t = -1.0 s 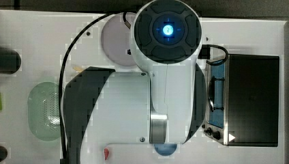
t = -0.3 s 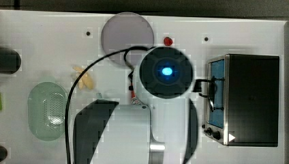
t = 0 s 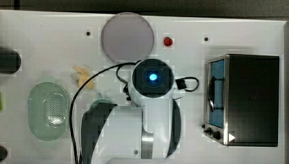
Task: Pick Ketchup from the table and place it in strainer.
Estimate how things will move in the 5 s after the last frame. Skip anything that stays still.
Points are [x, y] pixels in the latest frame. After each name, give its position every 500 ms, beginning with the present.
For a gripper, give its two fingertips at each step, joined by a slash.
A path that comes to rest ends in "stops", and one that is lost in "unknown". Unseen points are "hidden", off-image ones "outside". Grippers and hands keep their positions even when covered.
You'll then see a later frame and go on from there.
red ketchup bottle: hidden hidden [135, 95] [135, 95] [137, 95] [126, 96] [108, 98] [90, 99] [77, 102] [65, 106] [52, 109]
gripper: [157, 108]/[134, 95] [150, 96]/[128, 96] [149, 101]/[130, 103] [148, 101]/[130, 103] [145, 101]/[133, 103] [147, 100]/[133, 102] [146, 100]/[128, 103] [102, 104]/[84, 107] [67, 113]/[50, 114] [57, 114]/[41, 113] [64, 119]/[43, 117]

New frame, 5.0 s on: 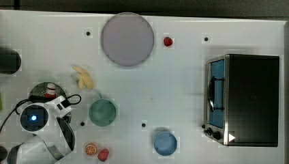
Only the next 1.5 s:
gripper: [63, 118]/[42, 116] [60, 96]/[35, 91] [115, 79]/[92, 63] [209, 85]/[191, 58]

